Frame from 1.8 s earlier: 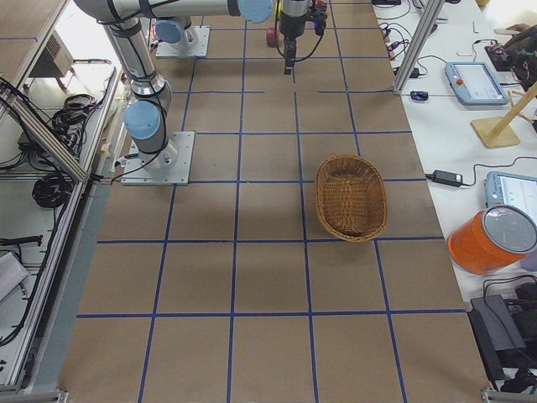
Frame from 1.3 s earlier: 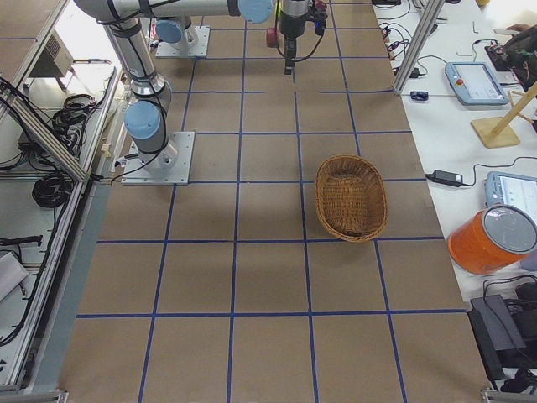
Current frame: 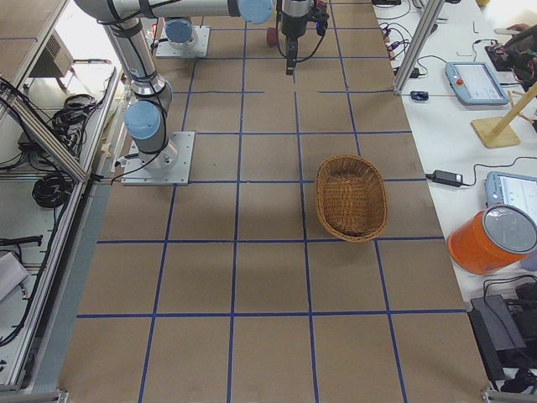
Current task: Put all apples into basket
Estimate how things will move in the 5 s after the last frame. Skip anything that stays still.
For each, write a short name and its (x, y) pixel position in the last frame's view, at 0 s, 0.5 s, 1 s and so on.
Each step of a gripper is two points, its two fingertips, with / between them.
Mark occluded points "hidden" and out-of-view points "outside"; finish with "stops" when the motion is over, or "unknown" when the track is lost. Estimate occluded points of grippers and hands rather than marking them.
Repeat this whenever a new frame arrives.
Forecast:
red-yellow apple: (274, 37) (274, 37) (274, 37) (276, 36) (281, 42) (288, 61) (295, 80) (296, 85) stops
robot's left gripper: (281, 11)/(278, 20) (277, 25)/(273, 35) (272, 31)/(269, 40) (270, 33)/(268, 41) (279, 34)/(280, 43) (288, 59)/(293, 68) (290, 80)/(295, 89) (293, 67)/(299, 78) (290, 20)/(292, 32) outside/(286, 3) outside/(282, 2)
robot's right gripper: (289, 58)/(289, 74) (289, 58)/(289, 75) (291, 59)/(291, 75) (293, 62)/(293, 78) (294, 58)/(294, 74) (294, 57)/(294, 74) (296, 65)/(296, 82) (300, 71)/(301, 88) (306, 69)/(308, 85) (309, 71)/(312, 86) (304, 76)/(306, 91)

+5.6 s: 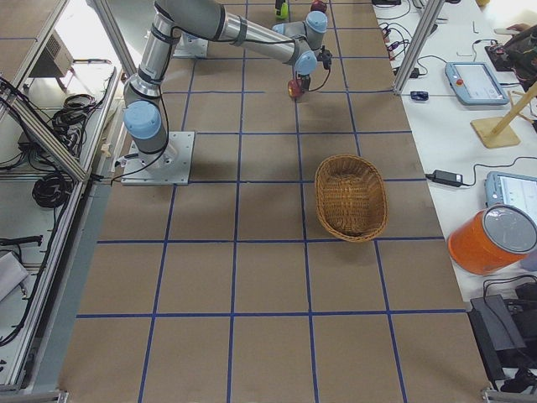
red-yellow apple: (296, 88) (296, 88) (298, 86) (305, 89) (320, 126) (334, 163) (347, 200) (358, 206) (367, 208) stops
green apple: (281, 10) (283, 8) (284, 6) hidden hidden hidden (295, 87) (295, 87) (295, 87) hidden hidden
robot's left gripper: (282, 7)/(278, 15) (283, 10)/(279, 17) (289, 6)/(288, 13) (298, 28)/(301, 36) (294, 72)/(299, 81) (294, 78)/(299, 89) (302, 44)/(305, 54) (311, 6)/(310, 14) outside/(317, 1) (322, 0)/(314, 7) (318, 7)/(311, 13)
robot's right gripper: (300, 77)/(302, 92) (295, 83)/(297, 97) (297, 83)/(299, 95) (303, 80)/(306, 92) (315, 117)/(319, 132) (340, 174)/(346, 190) (347, 200)/(354, 216) (353, 201)/(361, 219) (344, 156)/(351, 175) (322, 96)/(323, 112) (303, 82)/(302, 96)

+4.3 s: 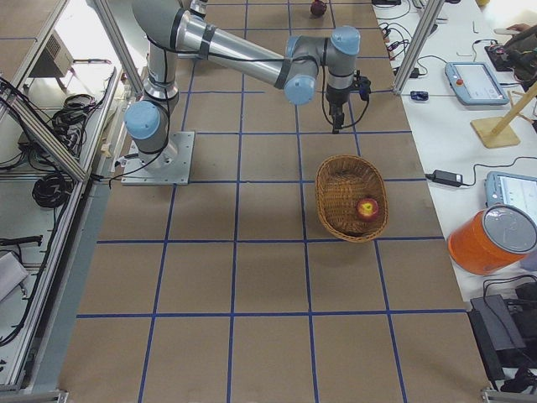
green apple: hidden hidden (295, 87) (297, 88) (299, 88) (301, 88) (310, 90) (329, 113) (335, 138) (341, 162) (346, 187)
dark red apple: (318, 8) (318, 8) (318, 8) hidden hidden hidden hidden hidden hidden hidden (268, 85)
robot's left gripper: outside/(316, 3) (319, 6)/(311, 13) (313, 6)/(308, 11) (294, 3)/(293, 8) (289, 16)/(290, 24) (291, 42)/(294, 50) (289, 58)/(293, 67) (284, 76)/(287, 85) (289, 72)/(291, 83) (290, 31)/(291, 42) outside/(282, 7)
robot's right gripper: (331, 112)/(334, 130) (311, 84)/(309, 99) (297, 76)/(296, 91) (293, 72)/(292, 87) (293, 80)/(292, 94) (299, 87)/(298, 99) (308, 87)/(306, 100) (326, 113)/(324, 126) (340, 149)/(342, 164) (344, 174)/(347, 189) (341, 185)/(346, 202)

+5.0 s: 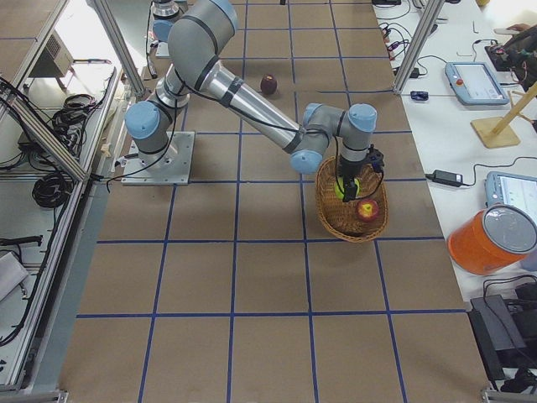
dark red apple: (268, 85) (268, 85) (268, 85) (268, 85) (268, 85) (268, 85) (268, 85) (268, 85) (268, 85) (278, 83) (289, 82)
robot's left gripper: outside/(282, 7) outside outside stops
robot's right gripper: (341, 185)/(346, 202) (342, 184)/(347, 203) (344, 148)/(348, 165) (324, 97)/(322, 111) (299, 73)/(295, 87) (285, 72)/(281, 85) (278, 76)/(274, 89) (274, 78)/(270, 91) (271, 77)/(267, 90) (270, 79)/(267, 90) (280, 73)/(276, 83)

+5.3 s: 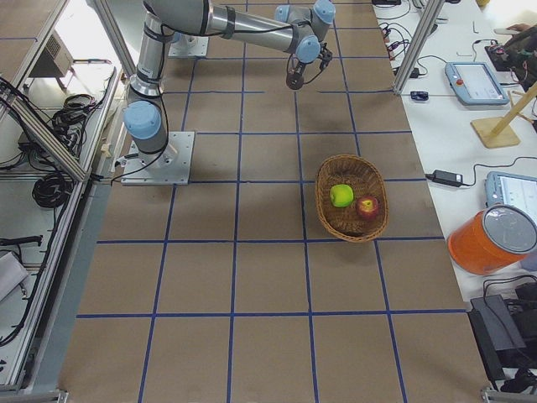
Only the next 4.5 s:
dark red apple: (294, 81) (314, 111) (333, 142) (349, 167) (357, 175) (362, 181) stops
robot's right gripper: (299, 76)/(294, 86) (330, 104)/(325, 116) (342, 140)/(341, 153) (349, 162)/(348, 176) (349, 164)/(348, 181) (341, 133)/(341, 150) (313, 75)/(314, 90) (283, 65)/(283, 81) (281, 59)/(280, 76) (277, 56)/(276, 74)

